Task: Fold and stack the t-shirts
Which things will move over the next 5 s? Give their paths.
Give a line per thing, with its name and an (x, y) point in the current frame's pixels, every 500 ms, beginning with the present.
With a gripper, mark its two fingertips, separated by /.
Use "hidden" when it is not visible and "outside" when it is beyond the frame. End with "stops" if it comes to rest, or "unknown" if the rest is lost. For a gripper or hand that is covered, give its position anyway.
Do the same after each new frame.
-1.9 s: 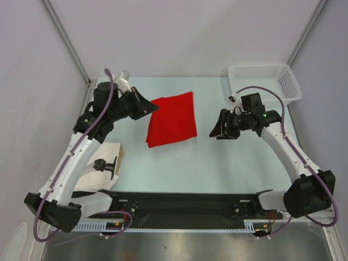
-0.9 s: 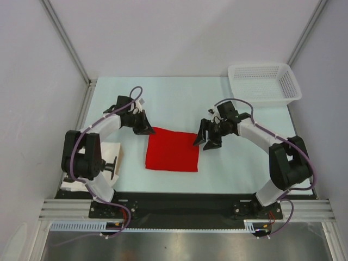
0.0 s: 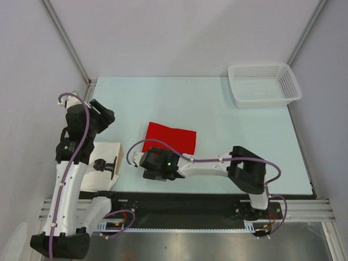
red folded t-shirt: (169, 146) (169, 146) (170, 145) (176, 143) (179, 142) stops
robot's left gripper: (102, 120)/(112, 112) (101, 132)/(111, 122) (100, 137)/(114, 123) (126, 154)/(135, 139) (145, 148)/(150, 132) (157, 146)/(163, 131) (155, 143)/(162, 128) (156, 137)/(164, 122) (149, 140)/(160, 126) (159, 146)/(168, 131) (161, 147)/(169, 132)
robot's right gripper: (161, 171)/(165, 155) (150, 170)/(152, 156) (152, 156)/(153, 155) (160, 143)/(160, 143) (165, 141)/(165, 141) stops

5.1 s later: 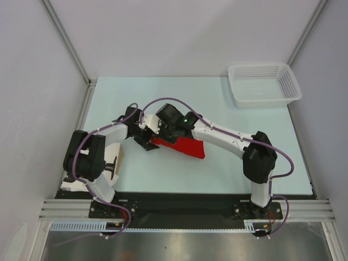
red folded t-shirt: (180, 141) (180, 141) (168, 137) (149, 133) (118, 129) (101, 126) (92, 125) (92, 123) (96, 129) (98, 138) (100, 147)
robot's left gripper: (159, 146)/(167, 133) (161, 142)/(166, 132) (160, 133)/(160, 133) (144, 114)/(144, 114) (110, 109)/(110, 109) (91, 109)/(91, 109) (79, 109)/(79, 109) (79, 105)/(79, 105) (87, 117)/(87, 117) (79, 127)/(79, 127) (81, 150)/(81, 150)
robot's right gripper: (166, 140)/(166, 140) (165, 140)/(166, 140) (168, 150)/(174, 138) (191, 148)/(207, 136) (191, 153)/(207, 142) (189, 158)/(204, 146) (189, 159)/(203, 147) (188, 161)/(203, 149) (188, 162)/(203, 150) (188, 163)/(202, 151) (187, 166)/(201, 154)

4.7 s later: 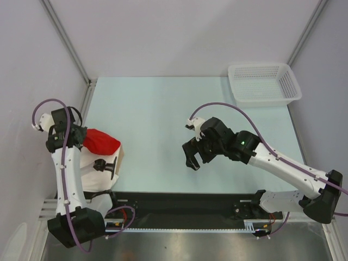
red folded t-shirt: (99, 142) (100, 151) (100, 153) (98, 157) (95, 162) stops
robot's left gripper: (80, 135)/(80, 135) (85, 160)/(85, 160) (82, 166)/(82, 166) (82, 174)/(82, 173) (78, 174)/(80, 157) (94, 167)/(94, 167) (88, 164)/(88, 164) (95, 128)/(95, 128) (100, 128)/(100, 128) (102, 121)/(102, 121) (157, 122)/(164, 118)
robot's right gripper: (187, 164)/(201, 152) (187, 166)/(201, 154) (187, 167)/(201, 155) (187, 167)/(201, 155) (188, 168)/(201, 155) (184, 166)/(198, 154) (186, 165)/(200, 153) (185, 156)/(199, 146) (183, 157)/(198, 150) (182, 154)/(198, 148) (212, 150)/(226, 156)

